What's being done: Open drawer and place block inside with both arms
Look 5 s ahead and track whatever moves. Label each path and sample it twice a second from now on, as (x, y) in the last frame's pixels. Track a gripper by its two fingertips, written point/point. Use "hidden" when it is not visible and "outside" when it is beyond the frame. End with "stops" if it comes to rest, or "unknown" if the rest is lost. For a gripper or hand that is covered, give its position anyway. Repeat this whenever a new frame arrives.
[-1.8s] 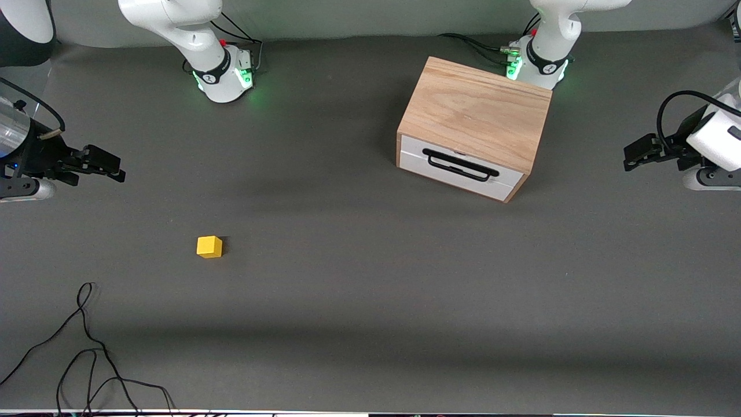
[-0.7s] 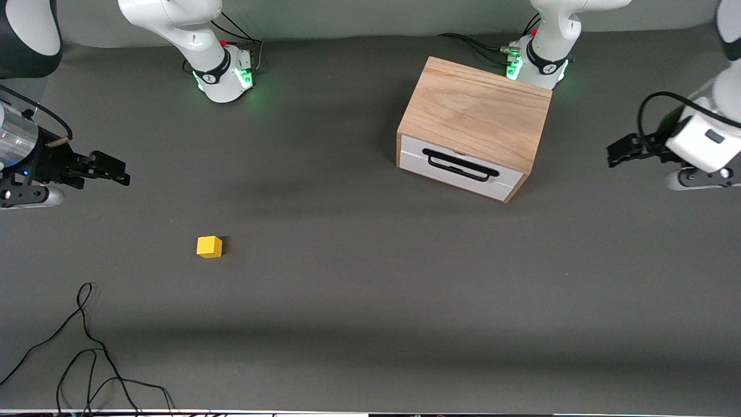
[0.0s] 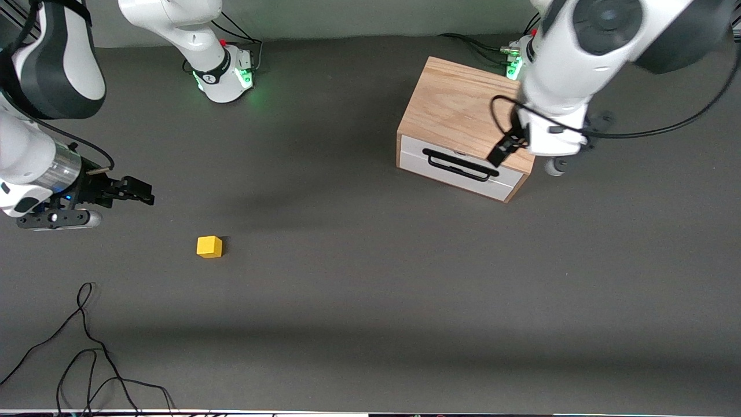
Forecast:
white-fronted wooden drawer: (472, 123) (472, 123) (472, 123) (472, 123) (472, 123) (472, 123) (472, 123) (469, 131) (466, 141) (463, 149) (461, 157)
robot's left gripper: (496, 161)/(526, 130) (460, 157)/(478, 121) (459, 186)/(474, 152) (455, 201)/(469, 168) (449, 199)/(462, 168) (447, 196)/(460, 166) (445, 201)/(458, 171) (442, 209)/(455, 179) (435, 225)/(449, 195) (434, 233)/(448, 203) (432, 241)/(445, 211)
robot's right gripper: (114, 204)/(152, 202) (126, 213)/(162, 210) (137, 226)/(173, 224) (155, 241)/(188, 239) (177, 250)/(208, 248) (193, 252)/(223, 250) (196, 252)/(225, 250) (197, 252)/(225, 249) (198, 253)/(225, 251) (202, 253)/(223, 252) (205, 254)/(221, 252)

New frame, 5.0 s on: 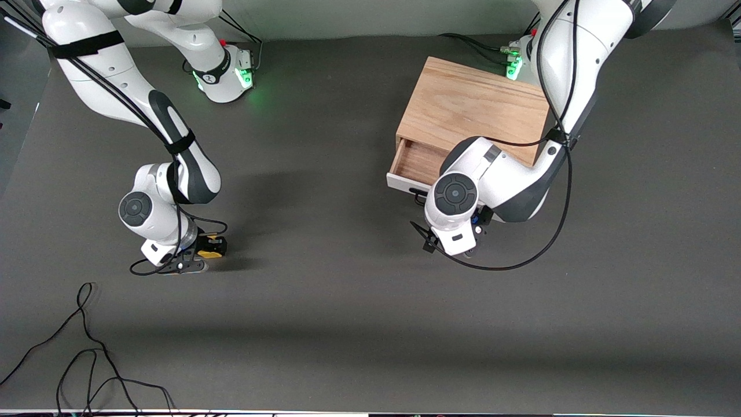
yellow cube: (210, 247) (210, 247) (208, 245) (201, 244) (200, 234) (242, 216) (334, 199) (427, 181) (440, 176) stops
white-fronted wooden drawer: (461, 156) (459, 165) (455, 179) (453, 190) stops
robot's left gripper: (432, 241)/(445, 211) (430, 249)/(443, 219) (428, 260)/(441, 229) (422, 284)/(435, 254) (450, 288)/(467, 254) (546, 258)/(577, 228) (631, 213)/(673, 197) (638, 188)/(684, 178) (644, 179)/(691, 174) (633, 177)/(681, 174) (628, 174)/(677, 174)
robot's right gripper: (205, 254)/(221, 252) (205, 254)/(221, 252) (204, 253)/(221, 252) (196, 249)/(213, 247) (181, 246)/(202, 245) (235, 218)/(258, 219) (360, 186)/(384, 187) (420, 187)/(441, 189) (431, 182)/(450, 185) (429, 182)/(447, 185) (424, 181)/(452, 186)

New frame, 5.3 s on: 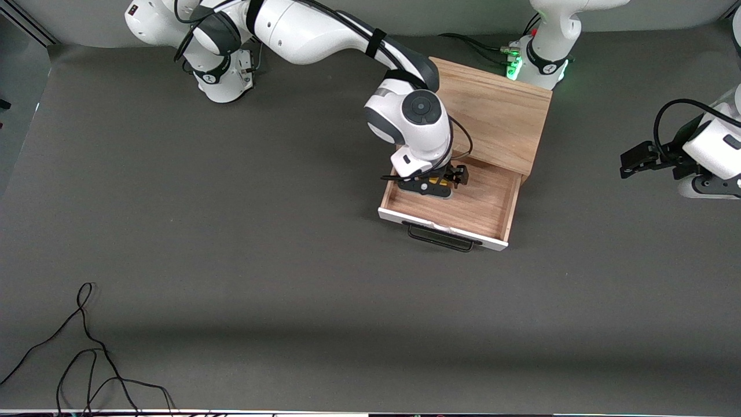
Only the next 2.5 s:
robot's right gripper: (423, 180)/(455, 186) (413, 171)/(448, 178) (304, 183)/(345, 192) (166, 209)/(206, 217) (106, 198)/(143, 205) (102, 199)/(140, 203)

